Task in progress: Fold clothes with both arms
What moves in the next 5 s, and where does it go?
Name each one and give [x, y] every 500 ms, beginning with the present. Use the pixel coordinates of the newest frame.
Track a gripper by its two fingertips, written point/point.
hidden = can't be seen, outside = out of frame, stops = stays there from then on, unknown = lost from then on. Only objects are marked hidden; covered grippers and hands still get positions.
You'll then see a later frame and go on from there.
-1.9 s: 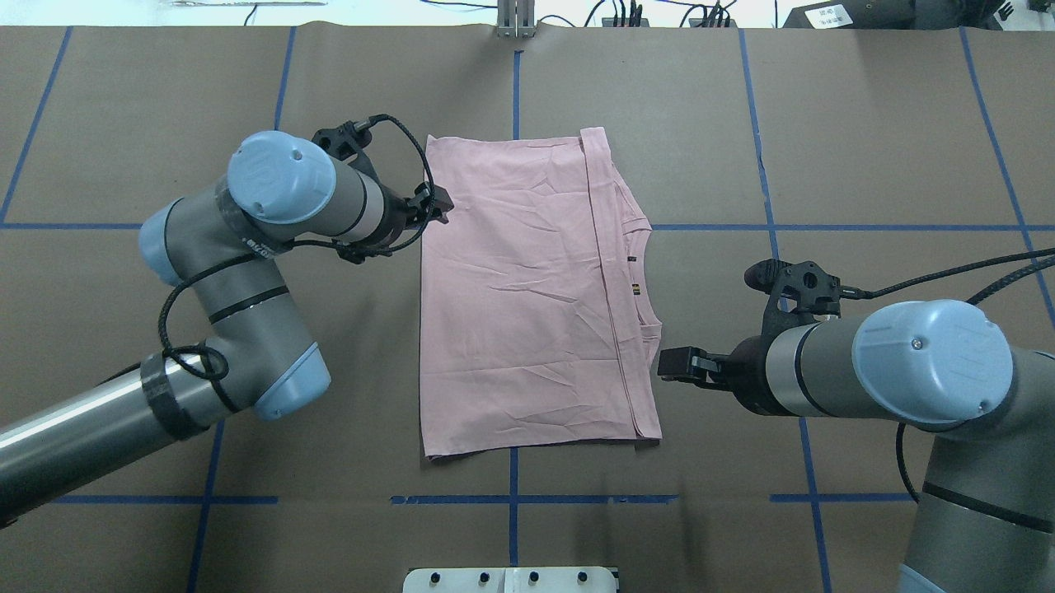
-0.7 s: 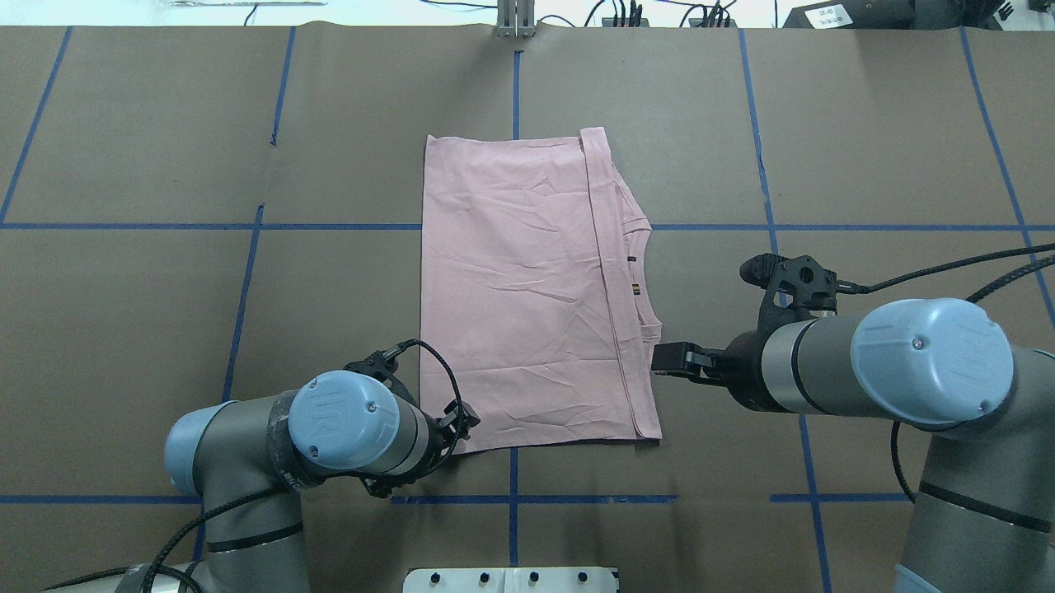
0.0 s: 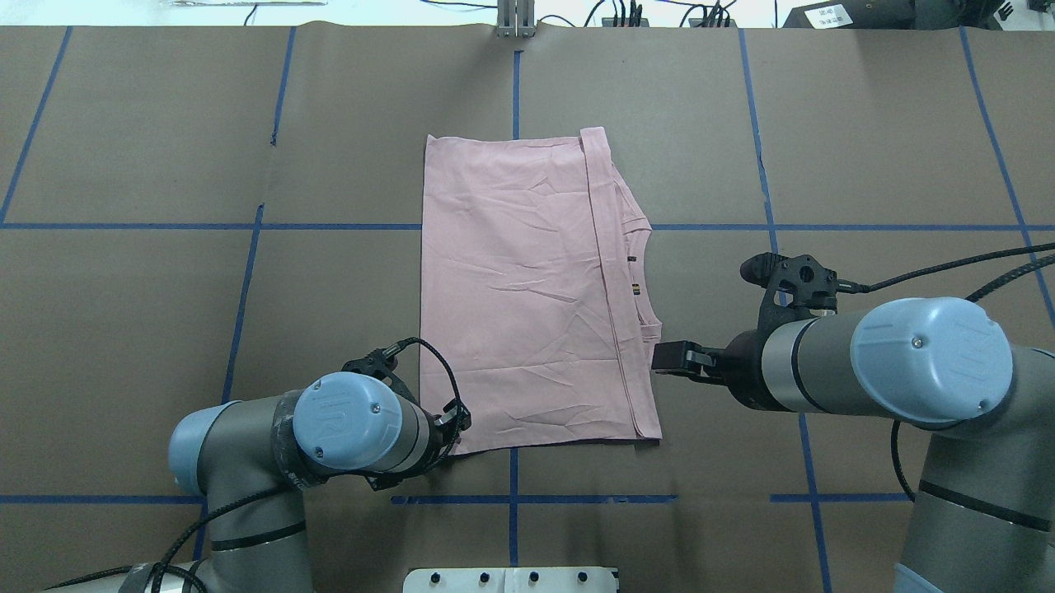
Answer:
robot's left gripper: [419, 464]/[457, 434] [439, 448]/[440, 447] [435, 437]/[436, 436] stops
robot's right gripper: [660, 366]/[728, 381] [661, 365]/[728, 380] [656, 370]/[722, 389] [622, 387]/[686, 410] [611, 407]/[673, 432] [600, 415]/[661, 440] [595, 411]/[655, 435] [598, 409]/[657, 433] [602, 409]/[659, 432] [616, 416]/[641, 426] [623, 419]/[627, 420]

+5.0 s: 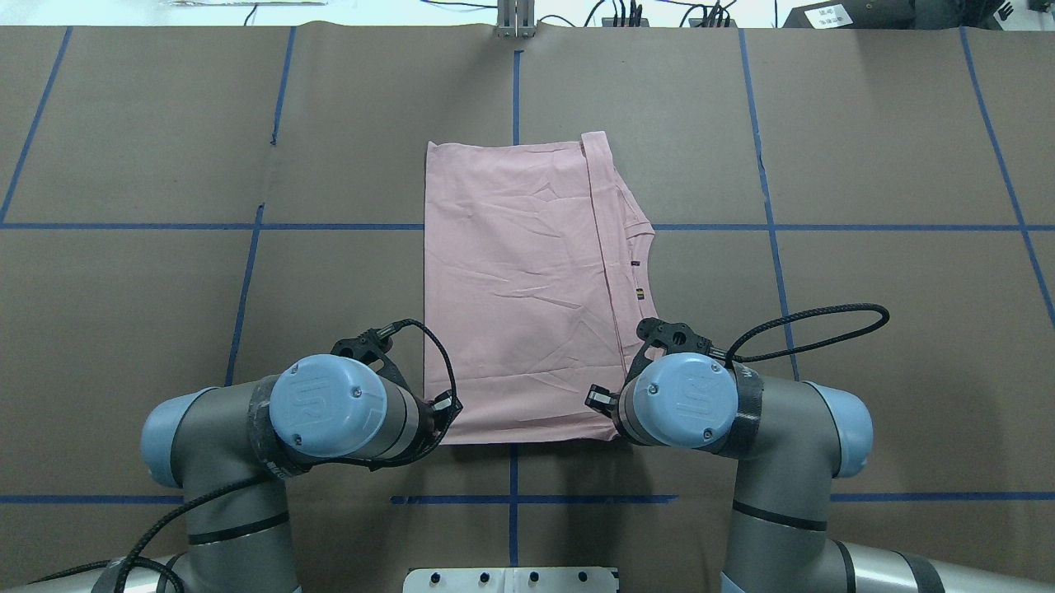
pink shirt: [532, 295] [527, 321] [521, 347] [517, 366] [514, 350] [514, 330] [513, 307] [511, 277] [510, 256] stops
robot's left gripper: [433, 435]/[434, 434] [438, 443]/[440, 442] [436, 515]/[438, 514] [427, 521]/[429, 520] [422, 478]/[423, 477] [411, 430]/[413, 429] [415, 400]/[416, 399] [404, 262]/[405, 261] [361, 201]/[389, 184] [342, 191]/[393, 161] [266, 143]/[325, 122]
robot's right gripper: [623, 418]/[627, 420] [615, 408]/[619, 410] [624, 436]/[628, 437] [623, 473]/[627, 475] [607, 433]/[611, 434] [604, 369]/[608, 371] [592, 322]/[596, 323] [564, 223]/[567, 224] [560, 153]/[578, 161] [571, 115]/[622, 133] [680, 92]/[740, 95]

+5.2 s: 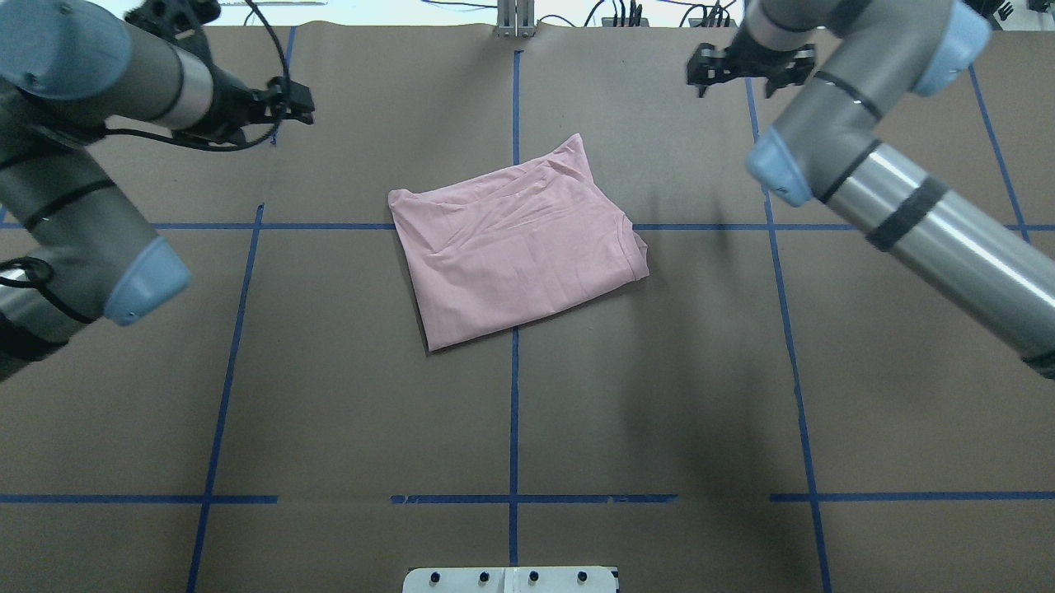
robot's left gripper: [212, 123]/[276, 107] outside/[71, 85] outside outside outside outside outside outside outside stops
robot's right gripper: [745, 97]/[808, 93] [947, 137]/[1013, 125] outside outside outside outside outside stops

